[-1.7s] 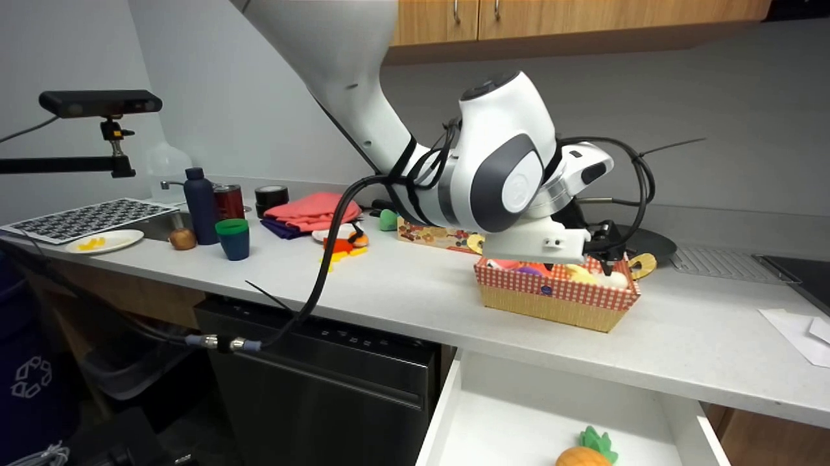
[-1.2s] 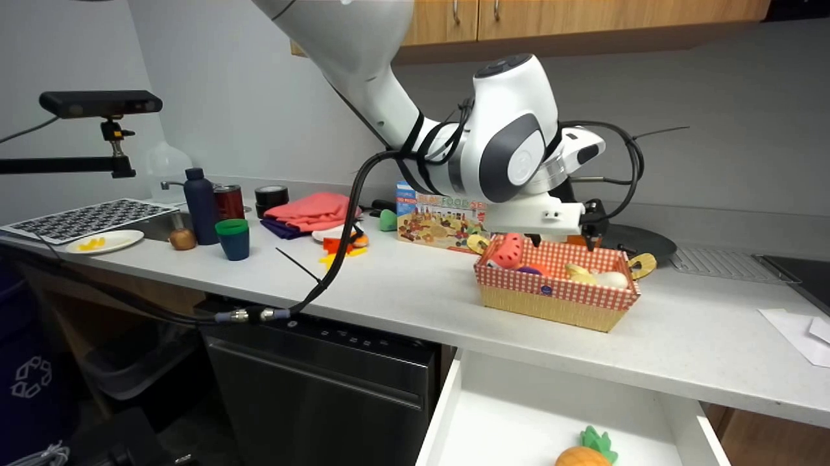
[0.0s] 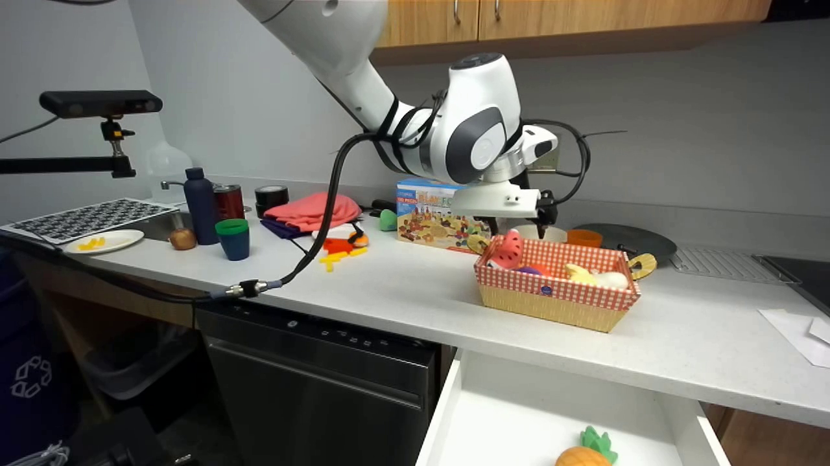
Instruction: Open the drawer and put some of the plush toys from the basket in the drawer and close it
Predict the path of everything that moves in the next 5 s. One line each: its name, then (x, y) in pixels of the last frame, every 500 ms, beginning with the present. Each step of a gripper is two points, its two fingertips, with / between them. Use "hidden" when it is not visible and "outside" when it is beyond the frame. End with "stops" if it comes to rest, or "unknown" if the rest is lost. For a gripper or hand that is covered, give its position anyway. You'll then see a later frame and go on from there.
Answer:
watermelon slice plush toy: (508, 252) (508, 252) (510, 253) (512, 254) (519, 249) (546, 263) (562, 317) (565, 330) (581, 334) (592, 379) (588, 404)
basket with red checkered lining: (556, 286) (556, 286) (557, 287) (558, 287) (559, 287) (561, 288) (568, 291) (575, 302) stops
peeled banana plush toy: (597, 278) (597, 278) (598, 279) (600, 279) (602, 280) (607, 292) (620, 325) (623, 344) (626, 348) (626, 347) (619, 346)
purple plush fruit: (529, 280) (529, 280) (533, 281) (537, 281) (539, 282) (539, 289) (538, 304) hidden hidden (532, 303) (536, 303)
red tomato plush toy: (538, 273) (538, 273) (546, 275) (554, 277) (560, 278) (560, 278) hidden (608, 308) stops
coral red plush fruit: hidden hidden hidden hidden (533, 274) (526, 283) (510, 303) hidden hidden hidden hidden
gripper: (540, 235)/(497, 233) (529, 245)/(488, 241) (542, 250)/(501, 246) (535, 267)/(507, 262) (533, 252)/(526, 251) (565, 256)/(559, 256) (589, 330)/(582, 327) (577, 340)/(571, 337) (585, 329)/(578, 327) (630, 381)/(622, 377) (607, 380)/(568, 365)

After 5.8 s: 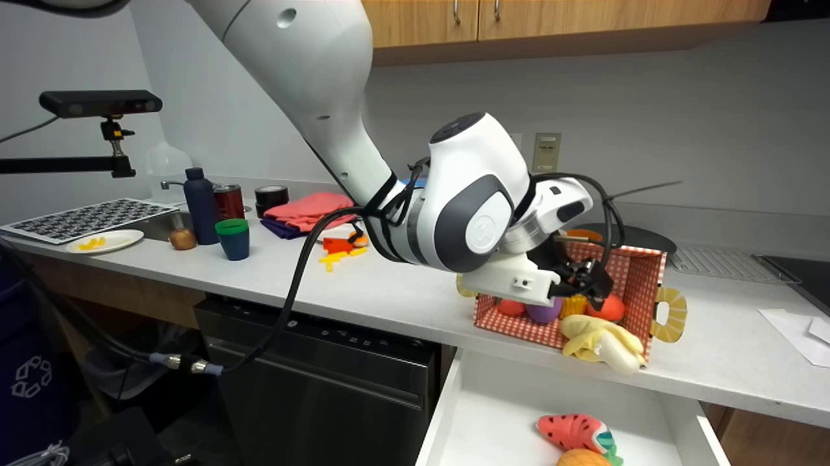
peeled banana plush toy: (603, 343) (590, 329) (585, 328) (581, 331) (578, 333) (578, 333) (578, 333) (578, 333) hidden (578, 333) (578, 333)
coral red plush fruit: (511, 303) (516, 287) (518, 283) (518, 283) (519, 282) hidden hidden hidden hidden hidden hidden
gripper: (596, 304)/(544, 295) (590, 228)/(541, 231) (584, 207)/(537, 212) (582, 204)/(535, 209) (610, 219)/(553, 222) (656, 358)/(576, 342) (631, 418)/(553, 390) (671, 453)/(578, 424) outside outside outside

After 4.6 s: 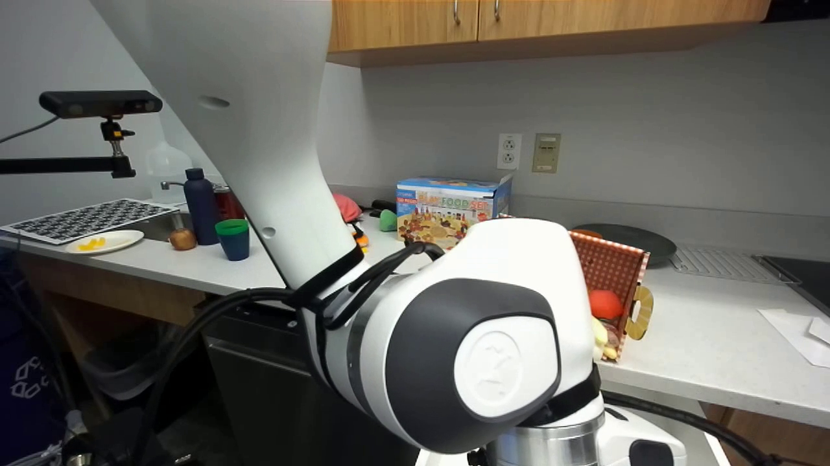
white drawer with wooden front: (573, 434) (573, 434) (573, 434) (573, 434) (573, 434) (573, 434) (573, 434) (573, 434) (574, 430) (576, 423) (580, 418)
pineapple plush toy: hidden hidden (589, 458) (589, 458) (589, 458) (589, 458) hidden hidden hidden hidden (554, 394)
gripper: outside outside outside outside outside outside outside outside outside outside/(508, 457) (561, 418)/(500, 401)

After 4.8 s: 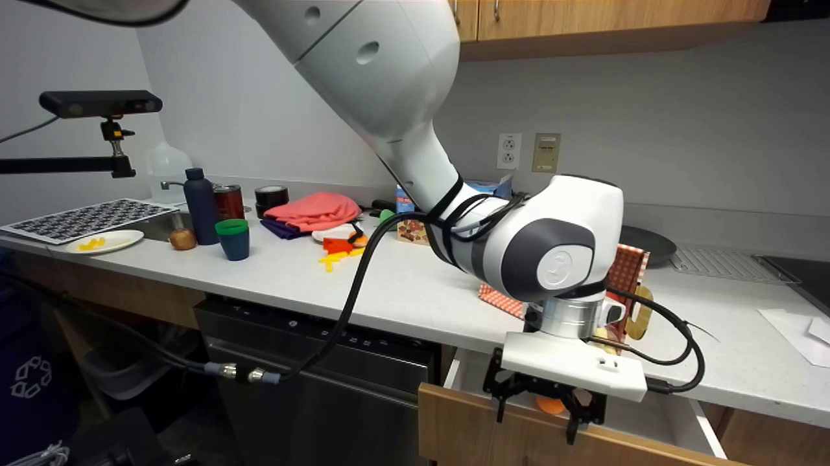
gripper: (569, 440)/(504, 421) (544, 386)/(489, 370) (550, 411)/(491, 391) outside/(498, 450) (570, 454)/(508, 428) (573, 451)/(513, 425) (570, 430)/(514, 402) (567, 400)/(516, 372) (567, 418)/(511, 387) (559, 447)/(489, 417) (519, 460)/(441, 434)

